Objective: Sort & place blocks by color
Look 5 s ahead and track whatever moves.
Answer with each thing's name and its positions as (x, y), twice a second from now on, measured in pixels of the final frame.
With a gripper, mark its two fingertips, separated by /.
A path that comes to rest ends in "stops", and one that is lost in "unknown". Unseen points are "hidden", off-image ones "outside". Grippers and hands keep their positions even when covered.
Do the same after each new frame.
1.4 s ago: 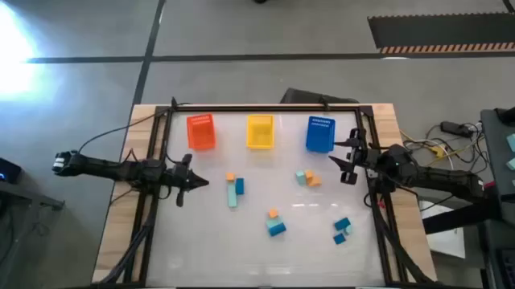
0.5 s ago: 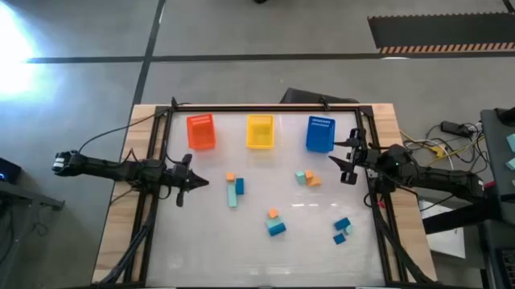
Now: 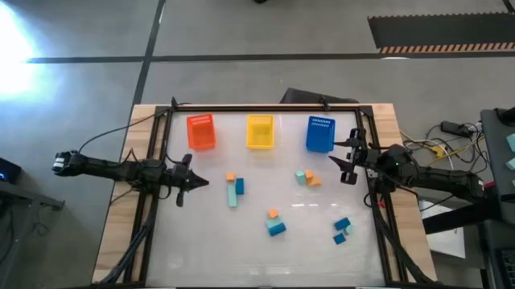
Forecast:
robot's left gripper: (209, 184)/(209, 184) (209, 184)/(209, 184) (209, 184)/(209, 184) (209, 184)/(209, 184) (209, 184)/(209, 184) (209, 184)/(209, 184) (209, 184)/(209, 184) (209, 184)/(209, 184) (208, 177)/(208, 177) (197, 166)/(197, 166) (200, 150)/(200, 150)

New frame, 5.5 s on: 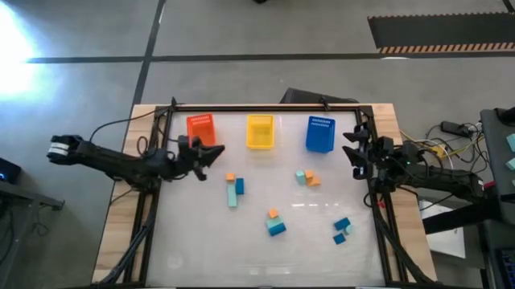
robot's left gripper: (225, 146)/(225, 146) (245, 160)/(245, 160) (228, 176)/(228, 176) (229, 179)/(229, 179) (228, 174)/(235, 176) (223, 172)/(234, 174) (224, 172)/(235, 174) (225, 173)/(235, 175) (227, 173)/(233, 174) (223, 165)/(229, 167) (203, 128)/(209, 130)

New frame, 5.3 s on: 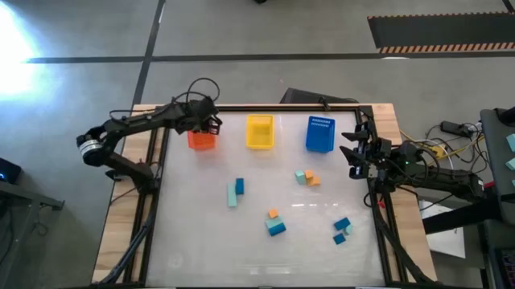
robot's left gripper: (197, 124)/(203, 125) (199, 126)/(205, 128) (199, 126)/(207, 128) (214, 128)/(222, 132) (227, 150)/(232, 158) (229, 146)/(233, 156) (221, 145)/(225, 154) (213, 146)/(218, 155) stops
robot's right gripper: (333, 147)/(334, 135) (332, 146)/(334, 135) (332, 146)/(334, 135) (332, 146)/(334, 135) (329, 147)/(329, 138) (313, 152)/(313, 143) (284, 170)/(286, 163) (287, 179)/(294, 173) (299, 186)/(308, 181) (296, 180)/(305, 175) (296, 180)/(304, 175)

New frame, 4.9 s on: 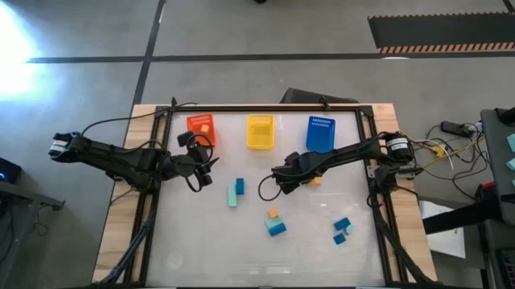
robot's left gripper: (214, 147)/(218, 156) (214, 147)/(218, 156) (214, 147)/(218, 156) (214, 147)/(218, 156) (214, 146)/(218, 156) (214, 146)/(218, 156) (214, 147)/(218, 156) (214, 147)/(218, 156) (221, 153)/(226, 162) (230, 177)/(237, 183) (237, 182)/(245, 188)
robot's right gripper: (295, 179)/(303, 174) (290, 181)/(298, 176) (291, 180)/(295, 177) (282, 174)/(286, 171) (262, 139)/(266, 135) (253, 129)/(258, 126) (252, 128)/(258, 124) (255, 146)/(259, 141) (269, 180)/(271, 175) (284, 172)/(285, 169) (295, 159)/(296, 156)

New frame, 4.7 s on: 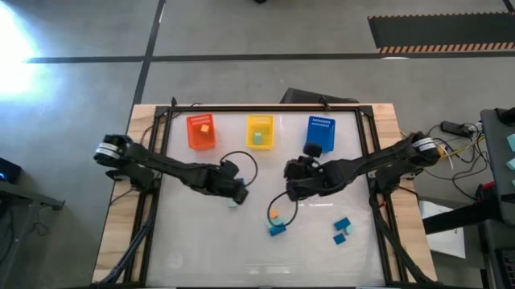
dark blue block: (240, 186) hidden hidden hidden hidden hidden (263, 176) (278, 185) (277, 181) (277, 177) (278, 174)
robot's left gripper: (230, 180)/(238, 186) (236, 180)/(244, 184) (234, 180)/(244, 183) (238, 183)/(247, 187) (240, 184)/(246, 186) (243, 178)/(248, 181) (276, 172)/(278, 180) (283, 182)/(282, 191) (282, 178)/(282, 187) (282, 172)/(282, 180) (282, 169)/(283, 178)
robot's right gripper: (291, 164)/(293, 161) (298, 156)/(299, 153) (306, 152)/(308, 149) (305, 151)/(306, 149) (305, 151)/(306, 148) (305, 151)/(306, 149) (298, 176)/(298, 173) (293, 186)/(292, 172) (285, 187)/(284, 168) (280, 181)/(280, 166) (277, 177)/(277, 169)

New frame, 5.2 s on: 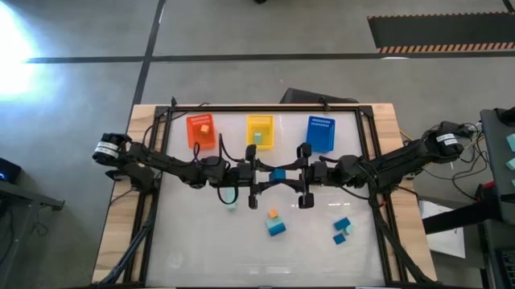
dark blue block: (278, 175) (280, 171) hidden hidden (322, 136) (322, 137) hidden hidden hidden hidden hidden
robot's left gripper: (282, 169)/(282, 178) (280, 168)/(281, 184) (250, 147)/(257, 162) (244, 146)/(251, 160) (244, 146)/(251, 161) (236, 153)/(245, 165) (223, 180)/(234, 188) (225, 186)/(237, 193) (224, 190)/(236, 196) (229, 193)/(235, 195) (241, 188)/(246, 191)
robot's right gripper: (277, 177)/(277, 169) (277, 176)/(277, 168) (297, 134)/(301, 130) (312, 125)/(317, 122) (312, 131)/(319, 127) (310, 128)/(319, 122) (306, 136)/(313, 129) (303, 148)/(309, 140) stops

